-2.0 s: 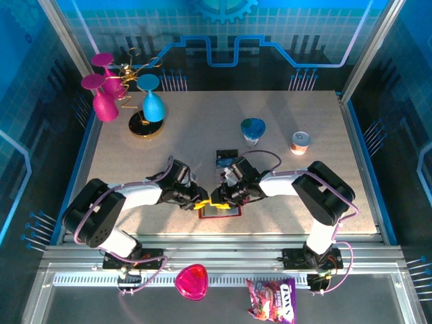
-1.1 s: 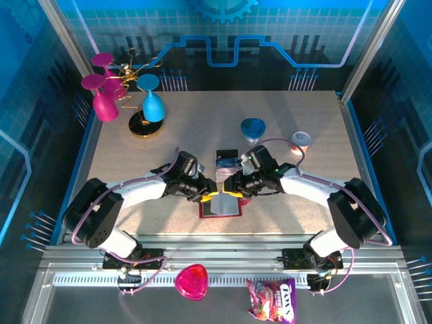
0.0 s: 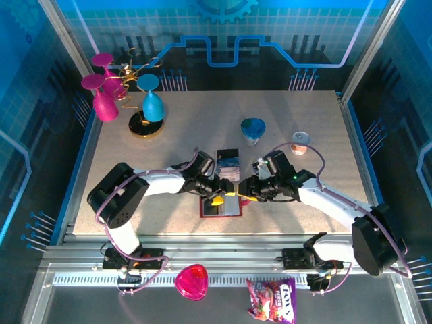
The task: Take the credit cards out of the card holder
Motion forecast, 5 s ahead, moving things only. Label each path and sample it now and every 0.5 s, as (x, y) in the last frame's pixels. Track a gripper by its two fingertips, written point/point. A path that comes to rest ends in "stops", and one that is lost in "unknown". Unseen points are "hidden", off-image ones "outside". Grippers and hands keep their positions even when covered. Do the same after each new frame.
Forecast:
robot's left gripper: (224, 201)/(234, 195) (224, 200)/(235, 194) (219, 199)/(228, 193) (206, 204)/(212, 200) (206, 205)/(209, 203) (205, 207)/(208, 205) stops
robot's right gripper: (238, 193)/(245, 196) (238, 193)/(245, 196) (233, 195)/(240, 198) (218, 201)/(223, 203) (215, 205)/(219, 206) (213, 203)/(217, 204) (213, 203)/(219, 205) (215, 203)/(221, 204) (216, 203)/(223, 204) stops

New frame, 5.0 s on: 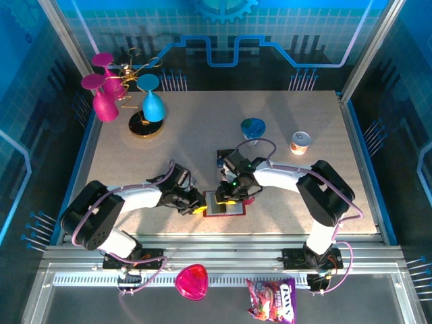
black credit card: (219, 202) (218, 202) (218, 202) (218, 202) (219, 202) (219, 202) (220, 202) (224, 202) (228, 202) (232, 202) (232, 202)
robot's right gripper: (219, 202)/(226, 203) (222, 201)/(228, 202) (221, 199)/(227, 201) (221, 200)/(226, 201) (221, 200)/(226, 202) (220, 200)/(225, 202) (224, 202)/(226, 203) (229, 201)/(230, 201) (237, 201)/(238, 202) (235, 201)/(236, 201) (232, 202)/(234, 202)

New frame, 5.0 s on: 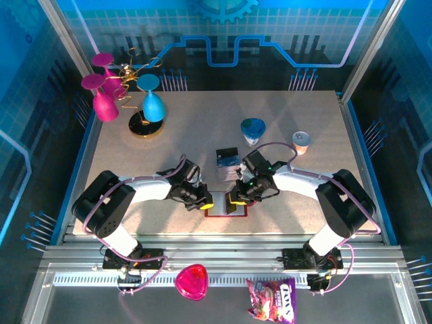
black credit card: (232, 202) (232, 202) (231, 198) (234, 185) (236, 173) (231, 160) (227, 153) (225, 153) (227, 153) (230, 152) (231, 152)
robot's left gripper: (211, 206)/(212, 205) (212, 205)/(212, 205) (210, 205)/(211, 205) (208, 205)/(210, 204) (206, 199)/(208, 198) (199, 198)/(201, 196) (194, 197)/(197, 196) (191, 196)/(193, 195) stops
robot's right gripper: (232, 202)/(234, 202) (233, 202)/(235, 202) (234, 197)/(235, 197) (237, 187)/(237, 187) (243, 172)/(243, 172) (240, 160)/(240, 160) (230, 152)/(230, 152) (226, 150)/(226, 150) (229, 151)/(229, 151) (233, 151)/(233, 151) (235, 154)/(235, 152)

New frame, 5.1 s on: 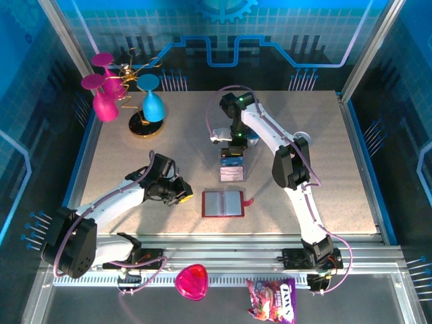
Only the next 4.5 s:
robot's left gripper: (189, 196)/(191, 195) (190, 197)/(193, 195) (195, 196)/(198, 193) (210, 202)/(213, 201) (213, 204)/(216, 203) (214, 204)/(218, 202) (214, 198)/(217, 197) (183, 174)/(197, 167) (149, 170)/(170, 163) (127, 166)/(150, 160)
robot's right gripper: (235, 153)/(235, 150) (239, 150)/(240, 143) (244, 161)/(248, 152) (248, 174)/(253, 166) (249, 178)/(255, 170) (250, 179)/(255, 171) (253, 176)/(260, 168) (268, 168)/(288, 159) (276, 160)/(297, 156) (276, 152)/(298, 148)

